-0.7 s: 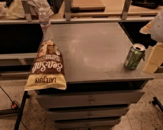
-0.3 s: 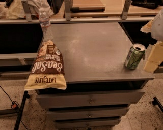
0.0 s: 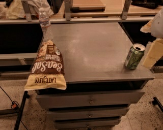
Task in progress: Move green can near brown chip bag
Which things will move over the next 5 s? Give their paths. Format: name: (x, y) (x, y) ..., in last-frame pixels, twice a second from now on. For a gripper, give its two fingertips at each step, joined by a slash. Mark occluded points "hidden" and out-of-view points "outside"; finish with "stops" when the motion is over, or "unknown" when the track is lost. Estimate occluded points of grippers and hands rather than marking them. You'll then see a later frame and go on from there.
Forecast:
green soda can: (134, 57) (134, 57) (134, 57) (134, 57) (129, 56) (120, 56) (111, 55) (99, 58) (89, 60) (83, 61) (76, 61)
robot gripper: (143, 66)/(141, 30) (138, 63)/(137, 31) (135, 61)/(135, 36) (133, 59)/(133, 43) (127, 58)/(127, 45) (119, 58)/(118, 44) (110, 57)/(108, 44) (98, 60)/(96, 46) (88, 62)/(86, 47) (81, 63)/(79, 48) (74, 64)/(72, 48)

